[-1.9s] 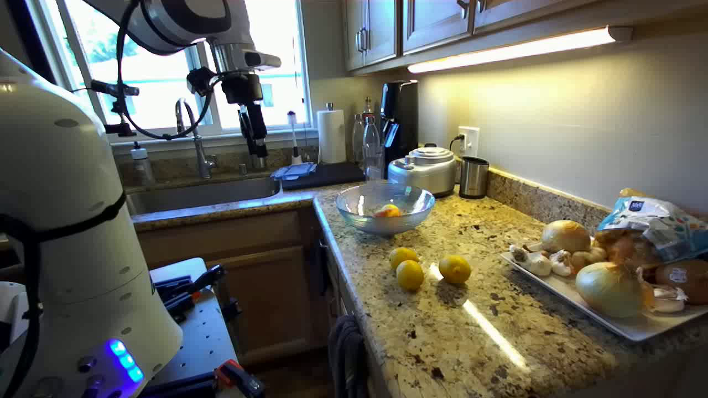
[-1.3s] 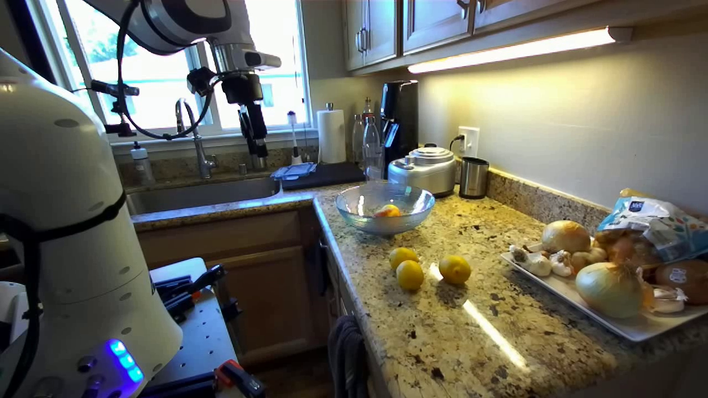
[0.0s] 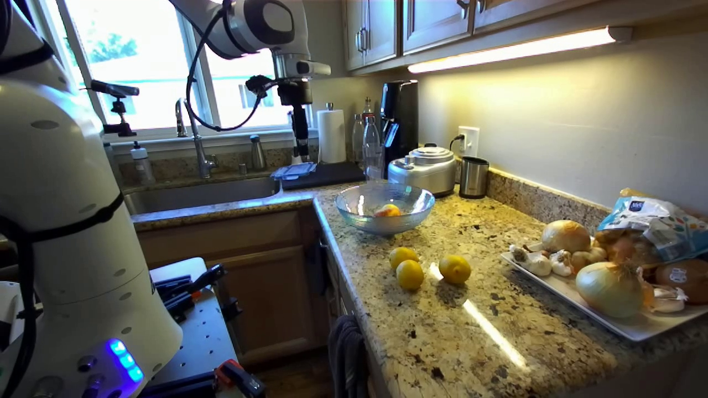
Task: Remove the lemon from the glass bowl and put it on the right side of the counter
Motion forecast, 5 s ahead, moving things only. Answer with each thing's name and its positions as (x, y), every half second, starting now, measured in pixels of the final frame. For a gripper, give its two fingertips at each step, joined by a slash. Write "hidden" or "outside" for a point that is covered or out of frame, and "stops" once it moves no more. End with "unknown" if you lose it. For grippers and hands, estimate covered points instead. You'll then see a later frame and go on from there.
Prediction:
gripper: (305, 154)/(303, 150) (322, 164)/(325, 157) (322, 164)/(326, 157) (338, 176)/(349, 168) (348, 180)/(365, 170) (350, 180)/(367, 171) (359, 191)/(381, 183) (372, 200)/(396, 192) (374, 209)/(399, 202) (372, 214)/(398, 209) (381, 213)/(398, 209)

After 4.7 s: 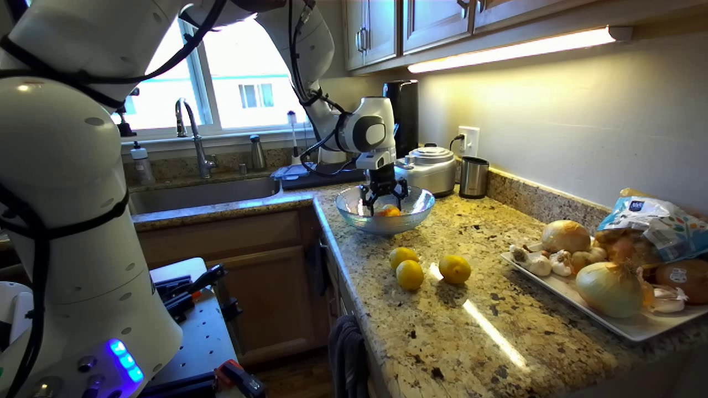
yellow lemon: (391, 212) (391, 201) (391, 190) (392, 179) (414, 175) (432, 194) (435, 216) (420, 234) (415, 240) (427, 237) (442, 236)
gripper: (374, 215)/(398, 209) (382, 213)/(397, 209) (378, 204)/(393, 200) (383, 178)/(397, 172) (405, 176)/(421, 168) (426, 192)/(446, 184) (428, 217)/(449, 212) (406, 235)/(425, 232) (406, 239)/(425, 236) (415, 236)/(435, 233) (439, 232)/(459, 228)

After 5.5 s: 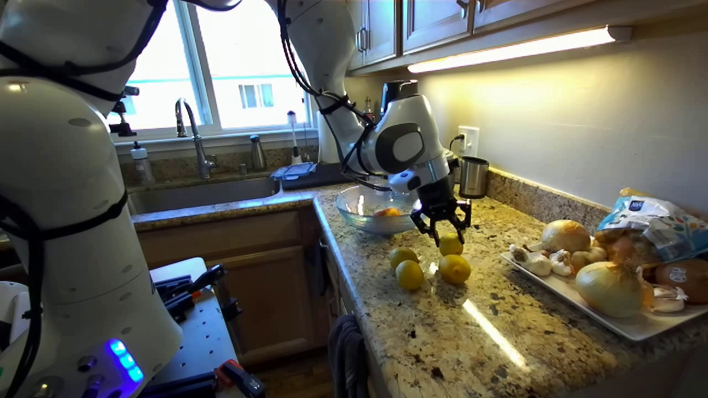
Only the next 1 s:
gripper: (440, 244)/(461, 241) (433, 221)/(466, 213) (416, 179)/(448, 165)

